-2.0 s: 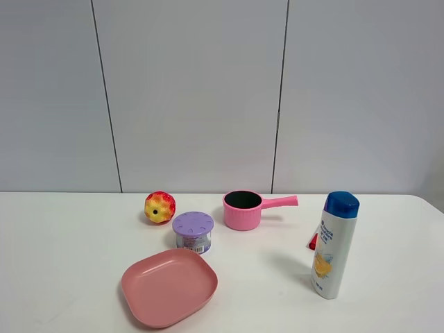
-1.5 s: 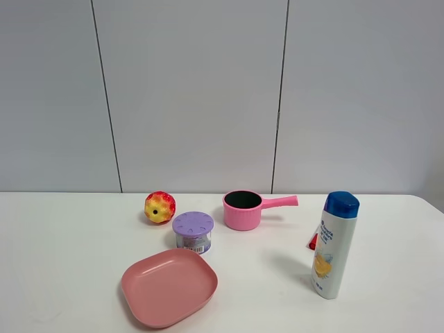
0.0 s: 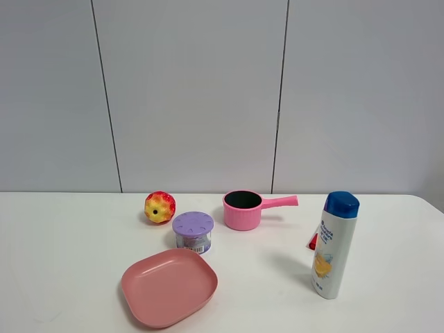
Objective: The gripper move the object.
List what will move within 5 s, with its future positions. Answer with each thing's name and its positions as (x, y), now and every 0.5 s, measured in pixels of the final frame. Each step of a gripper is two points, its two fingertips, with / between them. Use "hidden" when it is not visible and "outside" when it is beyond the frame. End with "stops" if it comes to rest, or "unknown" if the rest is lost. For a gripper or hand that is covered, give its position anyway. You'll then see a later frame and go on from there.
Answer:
black robot gripper: outside outside (71, 154)/(104, 153) (119, 151)/(148, 157) (155, 166)/(188, 176) (184, 183)/(221, 197) (188, 200)/(221, 220) (185, 205)/(218, 230) (182, 213)/(214, 241) (182, 227)/(212, 256) (187, 220)/(211, 243)

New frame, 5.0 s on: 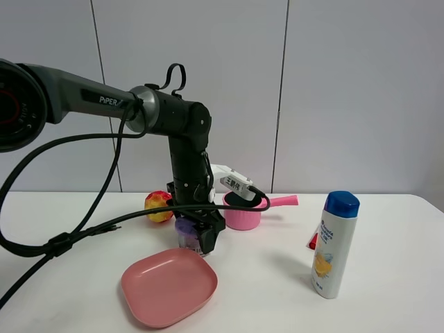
small jar with purple lid: (194, 234) (227, 140) (254, 126) (263, 126) (283, 117) (302, 109) (277, 124) (181, 124) (86, 146) (84, 175) (92, 199)
black robot gripper: (184, 228)/(208, 251) (218, 135)/(246, 154) (244, 121)/(276, 141) (252, 120)/(287, 141) (272, 112)/(308, 132) (290, 104)/(329, 124) (264, 118)/(301, 140) (169, 123)/(203, 138) (72, 149)/(109, 155) (68, 181)/(106, 182) (77, 203)/(112, 205)

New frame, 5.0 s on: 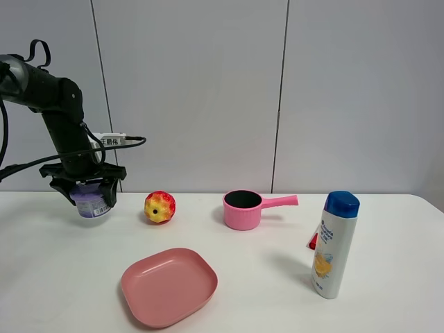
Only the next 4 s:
small jar with purple lid: (91, 199) (101, 202) (108, 208) stops
black robot gripper: (76, 203)/(112, 205) (85, 201)/(121, 205) (87, 188)/(125, 194) (78, 168)/(119, 178) (18, 49)/(75, 61) outside outside outside outside

